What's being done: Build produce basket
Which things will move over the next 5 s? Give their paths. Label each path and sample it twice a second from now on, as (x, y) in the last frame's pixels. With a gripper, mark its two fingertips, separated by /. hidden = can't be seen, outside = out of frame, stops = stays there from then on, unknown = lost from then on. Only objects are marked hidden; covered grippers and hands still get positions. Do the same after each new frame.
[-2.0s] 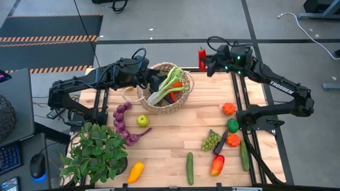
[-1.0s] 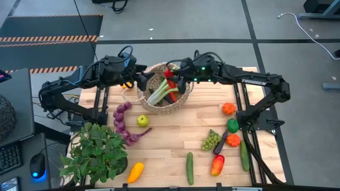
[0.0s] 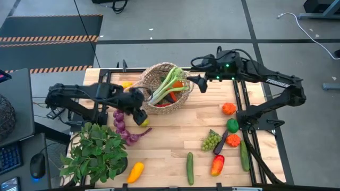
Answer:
robot's left gripper: (140, 110)/(147, 117) (144, 123)/(151, 131) (137, 120)/(143, 128) (139, 115)/(145, 124) (137, 116)/(143, 124) (138, 119)/(142, 126) (149, 116)/(153, 121) (136, 122)/(144, 131) (135, 122)/(144, 133) (137, 123)/(145, 133) (141, 123)/(149, 132)
robot's right gripper: (187, 78)/(191, 69) (193, 80)/(197, 70) (194, 82)/(197, 72) (194, 82)/(198, 72) (195, 79)/(199, 70) (196, 75)/(201, 67) (196, 77)/(200, 68) (198, 81)/(202, 72) stops

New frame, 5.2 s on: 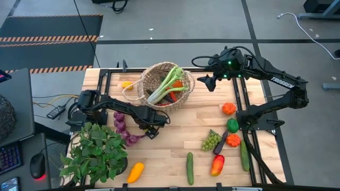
green pear: (146, 126) (157, 125) hidden hidden (145, 95) (147, 93) (148, 92) hidden (148, 92) stops
robot's left gripper: (142, 125)/(148, 132) (151, 123)/(158, 130) (164, 113)/(171, 120) (154, 80)/(162, 89) (153, 71)/(160, 81) (155, 69)/(162, 78) (173, 73)/(181, 80) (185, 86)/(192, 94) (185, 108)/(187, 122) (194, 136)/(194, 148) (189, 128)/(191, 137)
robot's right gripper: (197, 79)/(202, 71) (197, 79)/(202, 71) (197, 79)/(202, 71) (197, 80)/(202, 72) (196, 75)/(201, 68) (196, 73)/(202, 67) (199, 81)/(203, 74) (204, 104)/(207, 97) (208, 123)/(212, 116) (214, 138)/(220, 132) (218, 142)/(223, 134)

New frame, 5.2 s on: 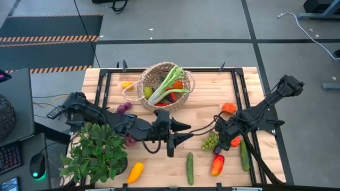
robot's left gripper: (191, 127)/(193, 134) (193, 126)/(194, 132) (193, 126)/(194, 132) (193, 126)/(194, 132) (193, 126)/(194, 131) (187, 118)/(187, 125) (181, 117)/(180, 124) stops
robot's right gripper: (220, 142)/(224, 135) (216, 144)/(214, 134) (213, 146)/(210, 135) (214, 147)/(211, 137) (212, 146)/(211, 139) (203, 145)/(202, 141) (190, 129)/(189, 128) (198, 131)/(197, 127) (211, 147)/(209, 136) (213, 149)/(212, 137) (213, 146)/(213, 135)

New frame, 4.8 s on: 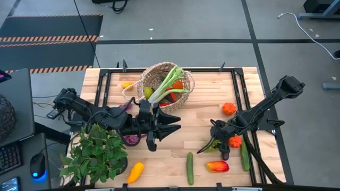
red chili pepper: (162, 104) (162, 104) (162, 104) (162, 104) (162, 104) (162, 104) hidden hidden hidden hidden (185, 112)
green pear: (148, 92) (148, 92) (148, 92) (148, 92) (148, 92) (148, 92) (148, 92) hidden hidden hidden (169, 100)
green grape bunch: (212, 145) (211, 144) (209, 144) (207, 143) (190, 136) (179, 103) (171, 91) (166, 97) (171, 102) (181, 106) (192, 110)
wicker basket: (166, 88) (166, 88) (166, 88) (166, 88) (166, 88) (166, 88) (165, 88) (164, 88) (169, 90) (177, 94) (186, 98)
celery bunch: (167, 85) (167, 85) (167, 85) (167, 85) (167, 85) (167, 85) (167, 85) (167, 85) (171, 87) (180, 90) (189, 93)
robot's left gripper: (181, 119)/(181, 126) (181, 118)/(181, 125) (181, 115)/(181, 122) (181, 115)/(182, 122) (181, 113)/(181, 120) (176, 108)/(176, 116) (176, 99)/(177, 107) (163, 89)/(163, 97) (160, 94)/(160, 101) (161, 97)/(161, 104) (160, 98)/(161, 105)
robot's right gripper: (214, 147)/(213, 136) (212, 148)/(212, 137) (217, 148)/(217, 137) (213, 146)/(213, 139) (193, 135)/(193, 130) (182, 106)/(183, 101) (176, 94)/(178, 90) (165, 92)/(167, 86) (172, 88)/(177, 78) (187, 102)/(192, 91) (169, 110)/(173, 100)

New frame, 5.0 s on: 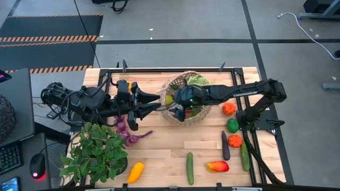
red chili pepper: (185, 112) (181, 111) (184, 110) (183, 111) hidden hidden hidden (166, 112) (165, 110) (165, 113) hidden
wicker basket: (186, 98) (186, 95) (185, 95) (185, 95) (182, 94) (179, 94) (177, 96) (173, 99) (172, 99) (174, 101) (173, 102)
celery bunch: (189, 93) (185, 93) (186, 92) (189, 91) (183, 88) (179, 88) (178, 91) (175, 94) stops
orange carrot: hidden (188, 97) (187, 95) (188, 96) (185, 96) (183, 97) (181, 100) (178, 100) (177, 99) hidden (176, 106)
round orange vegetable: hidden (197, 99) (197, 98) (198, 98) (194, 96) (190, 97) (188, 101) hidden hidden hidden hidden
dark green vegetable: hidden hidden (184, 105) (185, 105) (181, 101) (178, 100) (176, 103) hidden hidden hidden (169, 110)
robot's left gripper: (160, 98)/(161, 105) (159, 96)/(162, 101) (160, 99)/(164, 103) (174, 101)/(178, 106) (161, 95)/(166, 99) (157, 88)/(162, 91) (158, 89)/(163, 92) (159, 90)/(164, 92) (155, 92)/(160, 96) (154, 93)/(159, 97) (153, 93)/(158, 98)
robot's right gripper: (169, 110)/(173, 100) (173, 99)/(177, 89) (179, 96)/(183, 87) (187, 104)/(190, 94) (192, 107)/(194, 97) (195, 106)/(198, 94) (186, 102)/(186, 93) (174, 115)/(171, 107) (173, 111)/(169, 103) (169, 113)/(168, 106) (169, 103)/(166, 101)

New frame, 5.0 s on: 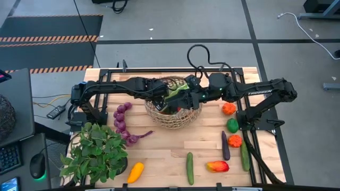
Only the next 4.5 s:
wicker basket: (173, 102) (174, 103) (174, 103) (174, 103) (173, 100) (171, 96) (172, 96) (173, 96) (174, 97) (171, 94)
celery bunch: (173, 94) (174, 95) (174, 95) (175, 95) (171, 92) (166, 88) (165, 88) (165, 88) (165, 89) (162, 84)
orange carrot: (176, 106) (176, 107) (177, 107) (177, 108) hidden hidden hidden hidden (173, 94) (171, 90)
robot's left gripper: (153, 93)/(158, 98) (154, 95)/(158, 99) (154, 96)/(158, 101) (155, 97)/(159, 101) (156, 97)/(161, 101) (154, 106)/(158, 109) (159, 104)/(163, 108) (157, 102)/(161, 106) (156, 104)/(160, 108) (151, 99)/(155, 103)
robot's right gripper: (169, 103)/(166, 101) (168, 104)/(166, 101) (168, 107)/(167, 103) (168, 105)/(168, 103) (171, 112)/(166, 98) (168, 96)/(166, 87) (170, 73)/(168, 71) (175, 69)/(168, 71) (172, 77)/(167, 79) (187, 61)/(176, 65)

